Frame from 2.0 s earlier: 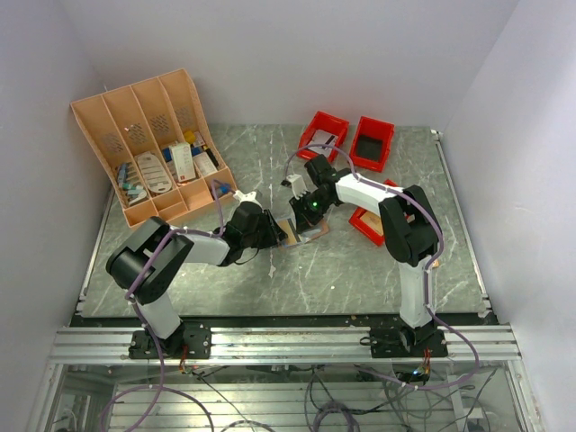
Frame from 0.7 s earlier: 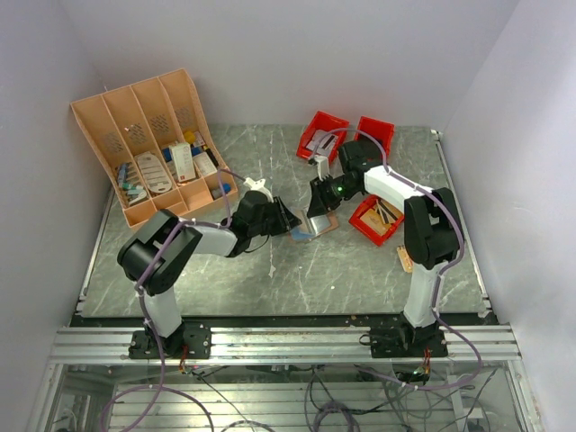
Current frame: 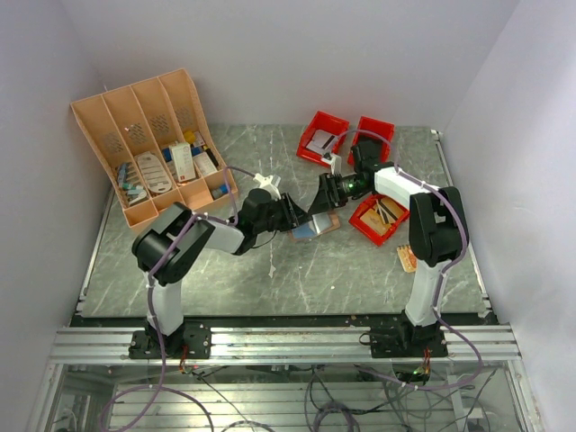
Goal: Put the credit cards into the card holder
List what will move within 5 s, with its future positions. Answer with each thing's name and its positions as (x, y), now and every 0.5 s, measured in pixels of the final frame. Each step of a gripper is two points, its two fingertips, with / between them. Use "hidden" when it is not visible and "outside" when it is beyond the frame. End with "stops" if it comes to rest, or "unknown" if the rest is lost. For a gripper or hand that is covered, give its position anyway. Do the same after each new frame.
tan card holder with blue sleeves: (314, 226) (314, 226) (314, 226) (314, 226) (314, 224) (313, 221) (313, 221) (313, 221) (307, 225) (296, 230) (296, 230)
robot's left gripper: (307, 220)/(313, 219) (309, 222)/(315, 221) (311, 221)/(319, 219) (319, 219)/(326, 218) (313, 224)/(319, 223) (297, 219)/(304, 217) (271, 207)/(287, 206) (262, 216)/(278, 214) (259, 215)/(275, 214) (260, 218)/(274, 217) (255, 220)/(272, 220)
robot's right gripper: (309, 212)/(316, 210) (309, 213)/(316, 213) (313, 210)/(319, 212) (314, 210)/(320, 212) (315, 211)/(320, 214) (323, 207)/(329, 208) (320, 201)/(322, 199) (315, 215)/(315, 215) (303, 225)/(303, 225) (303, 215)/(305, 211) (362, 141)/(362, 141)

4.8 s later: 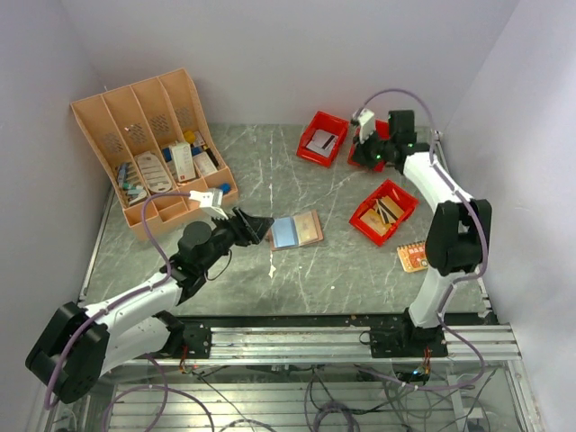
red bin with black cards: (370, 145) (370, 146) (366, 153) (355, 171) (348, 183) (348, 183) (343, 188) (335, 196) (329, 202) stops
black credit card: hidden hidden hidden hidden (346, 186) (345, 187) (341, 192) (334, 200) (328, 206) stops
robot's left gripper: (256, 218)/(271, 218) (254, 220)/(270, 220) (253, 222)/(270, 221) (254, 222)/(270, 221) (254, 222)/(270, 221) (255, 223)/(271, 222) (257, 225)/(273, 224) (258, 225)/(273, 223) (259, 224)/(274, 223) (266, 229)/(277, 227) (285, 222)/(293, 221)
robot's right gripper: (349, 160)/(349, 160) (367, 149)/(367, 149) (365, 169)/(366, 169) (339, 192)/(339, 192) (347, 177)/(352, 173) (343, 186)/(352, 179) (338, 192)/(344, 188) (333, 189)/(336, 188) (329, 200)/(331, 199) (325, 200)/(327, 199) (322, 203)/(324, 202)

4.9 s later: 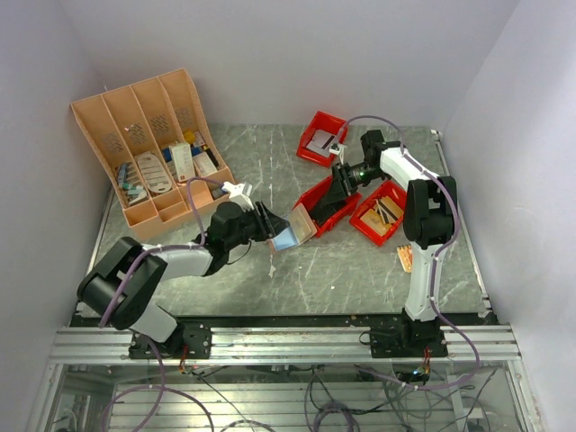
black credit card: (325, 209) (324, 209) (324, 210) (324, 210) (323, 211) (322, 210) (322, 209) (322, 208) (323, 207) (330, 192) (337, 174)
robot's left gripper: (281, 225)/(289, 223) (293, 224)/(301, 223) (304, 219)/(311, 218) (303, 220)/(310, 219) (287, 220)/(295, 220) (274, 226)/(282, 226) (271, 227)/(280, 227) (271, 227)/(280, 227) (270, 228)/(279, 227) (269, 228)/(278, 228) (261, 229)/(275, 228)
robot's right gripper: (323, 203)/(325, 202) (320, 204)/(322, 203) (318, 210)/(319, 210) (317, 211)/(319, 210) (316, 217)/(318, 216) (321, 200)/(321, 200) (318, 205)/(319, 204) (318, 204)/(320, 203) (323, 202)/(325, 202) (329, 199)/(330, 199) (343, 173)/(343, 172)

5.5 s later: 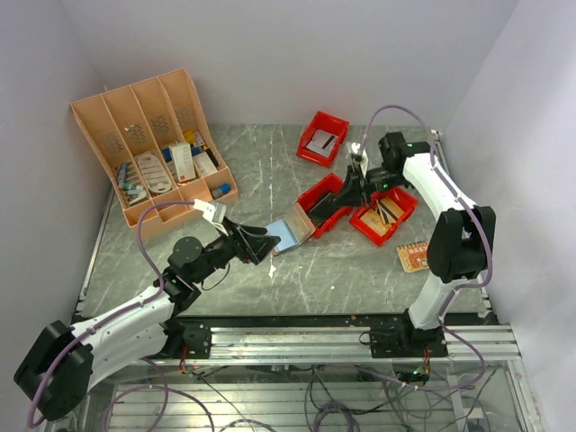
red bin with black cards: (328, 204) (328, 204) (328, 204) (328, 204) (328, 204) (328, 204) (328, 204) (329, 203) (329, 202) (329, 200) (336, 191)
black credit card: (323, 207) (312, 242) (310, 229) (310, 234) (309, 238) (307, 238) (297, 239) (286, 240) (279, 240) stops
robot's left gripper: (266, 230)/(279, 237) (265, 234)/(276, 249) (276, 235)/(288, 254) (281, 232)/(293, 240) (295, 241)/(300, 245) (300, 247)/(301, 248) (299, 250)/(299, 250) (281, 258)/(281, 258) (272, 250)/(272, 250) stops
robot's right gripper: (331, 205)/(331, 205) (322, 239)/(322, 238) (319, 230)/(318, 229) (316, 235)/(315, 234) (312, 234)/(312, 233) (309, 235)/(309, 235) (310, 238)/(308, 235) (318, 227)/(318, 227) (315, 234)/(315, 234) (312, 233)/(313, 232) (328, 203)/(328, 203)

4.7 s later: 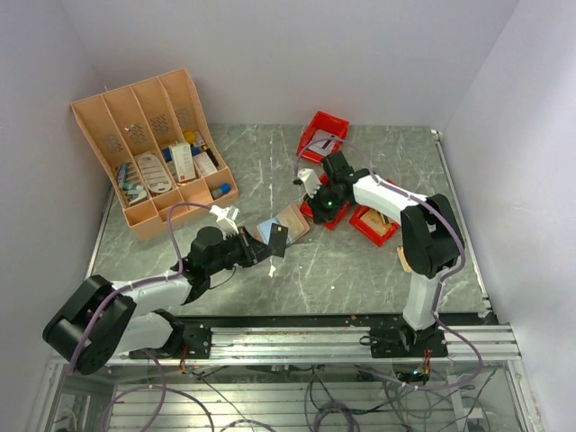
red bin with black cards: (329, 199) (339, 187) (342, 183) stops
black credit card: (278, 240) (274, 240) (271, 231) (274, 228) (275, 223) (274, 219) (274, 220) (276, 226) stops
robot's left gripper: (275, 249)/(275, 249) (272, 248)/(272, 248) (269, 239)/(269, 239) (273, 236)/(273, 236) (276, 239)/(276, 239) (270, 227)/(270, 227) (273, 231)/(273, 231) (274, 237)/(274, 237) (275, 239)/(275, 239) (275, 242)/(275, 242) (278, 238)/(278, 238)
robot's right gripper: (316, 222)/(316, 221) (315, 204)/(315, 204) (294, 214)/(295, 212) (301, 224)/(302, 222) (302, 235)/(303, 233) (303, 231)/(304, 230) stops

